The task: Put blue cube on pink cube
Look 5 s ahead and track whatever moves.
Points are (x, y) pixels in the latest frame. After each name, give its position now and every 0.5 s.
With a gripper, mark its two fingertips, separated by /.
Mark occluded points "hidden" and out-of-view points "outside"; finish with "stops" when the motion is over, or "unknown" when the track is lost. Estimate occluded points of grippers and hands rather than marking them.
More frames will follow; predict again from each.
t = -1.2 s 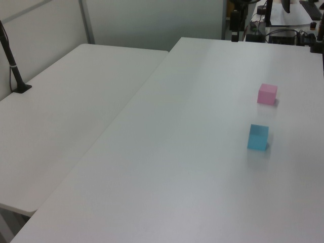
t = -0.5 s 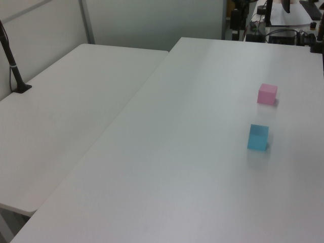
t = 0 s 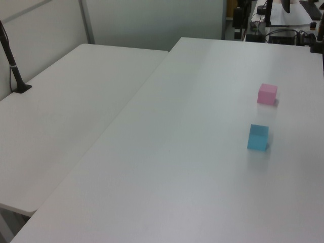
blue cube: (258, 137) (258, 137) (258, 137) (258, 137) (258, 137) (258, 137) (258, 137) (258, 133) (258, 128) (254, 96) (253, 82)
gripper: (244, 29)/(238, 39) (268, 34)/(264, 45) (281, 49)/(280, 61) (270, 79)/(268, 92) (264, 106)/(261, 119) (263, 120)/(261, 135) (261, 130)/(259, 144) (260, 134)/(259, 144) (260, 129)/(259, 139) (257, 95)/(256, 104) (256, 81)/(253, 90)

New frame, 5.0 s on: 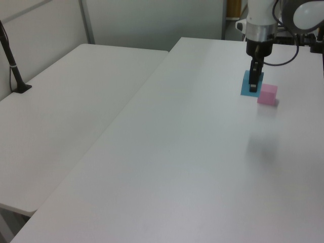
blue cube: (252, 84) (258, 66) (265, 59) (270, 66) (270, 78) (270, 81) stops
gripper: (255, 83)/(253, 91) (261, 66)/(258, 74) (269, 58)/(266, 65) (274, 66)/(271, 72) (274, 78)/(271, 84) (273, 80)/(270, 87) (274, 76)/(269, 86) (273, 61)/(268, 72) (260, 42)/(257, 52) (251, 31)/(248, 42) (244, 29)/(241, 39)

